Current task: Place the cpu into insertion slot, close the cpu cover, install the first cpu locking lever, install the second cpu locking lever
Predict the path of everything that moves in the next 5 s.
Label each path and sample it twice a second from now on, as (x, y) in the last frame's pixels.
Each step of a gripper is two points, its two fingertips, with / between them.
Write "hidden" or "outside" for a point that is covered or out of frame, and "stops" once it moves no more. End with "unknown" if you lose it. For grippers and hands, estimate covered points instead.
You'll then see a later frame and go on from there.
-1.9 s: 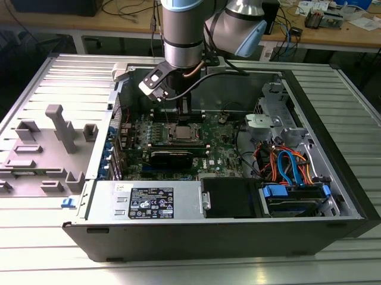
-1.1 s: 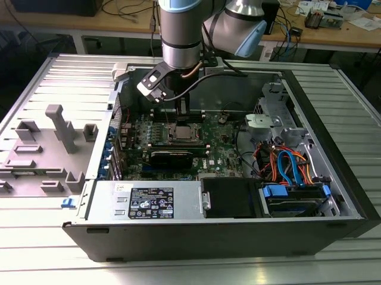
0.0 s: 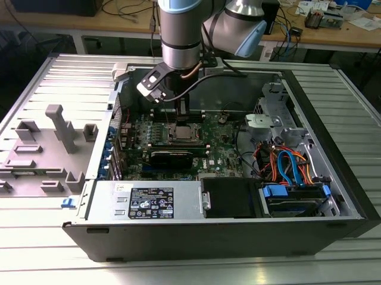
gripper: (181, 125)/(181, 125) (180, 126)/(180, 125) (179, 126)/(179, 126) (179, 126)/(179, 126) (179, 126)/(179, 126) (179, 126)/(179, 126) (178, 128)/(178, 128) (176, 131)/(176, 130) stops

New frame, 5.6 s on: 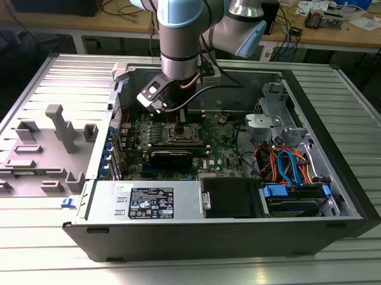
gripper: (178, 131)/(178, 131) (187, 132)/(186, 131) (187, 132)/(187, 131) (187, 132)/(187, 131) (187, 131)/(187, 131) (187, 129)/(187, 129) (188, 127)/(187, 127) (188, 122)/(188, 122) stops

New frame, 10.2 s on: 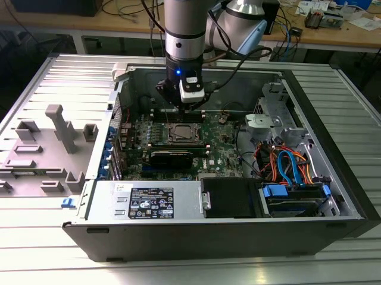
gripper: (183, 118)/(182, 118) (183, 118)/(182, 118) (183, 118)/(182, 118) (182, 118)/(182, 118) (179, 118)/(179, 118) (172, 118)/(172, 118) (167, 118)/(167, 118) (163, 117)/(162, 117) (158, 117)/(158, 117) stops

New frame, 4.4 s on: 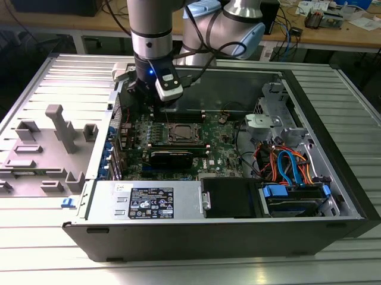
thin metal cpu locking lever: (166, 115) (166, 115) (166, 115) (166, 115) (166, 115) (166, 115) (167, 115) (171, 115) (179, 118) stops
gripper: (158, 117)/(158, 117) (158, 117)/(158, 117) (158, 115)/(158, 115) (158, 114)/(158, 114) (158, 112)/(158, 112) (158, 109)/(158, 109) (161, 108)/(161, 108) (165, 108)/(165, 108) (169, 108)/(169, 108) stops

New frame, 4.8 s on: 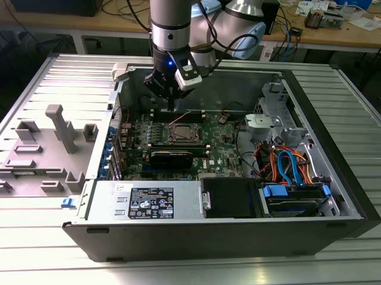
gripper: (171, 109)/(171, 109) (172, 109)/(171, 109) (172, 109)/(171, 109) (172, 109)/(171, 109) (176, 110)/(176, 110) (180, 111)/(180, 111) (180, 112)/(180, 112) stops

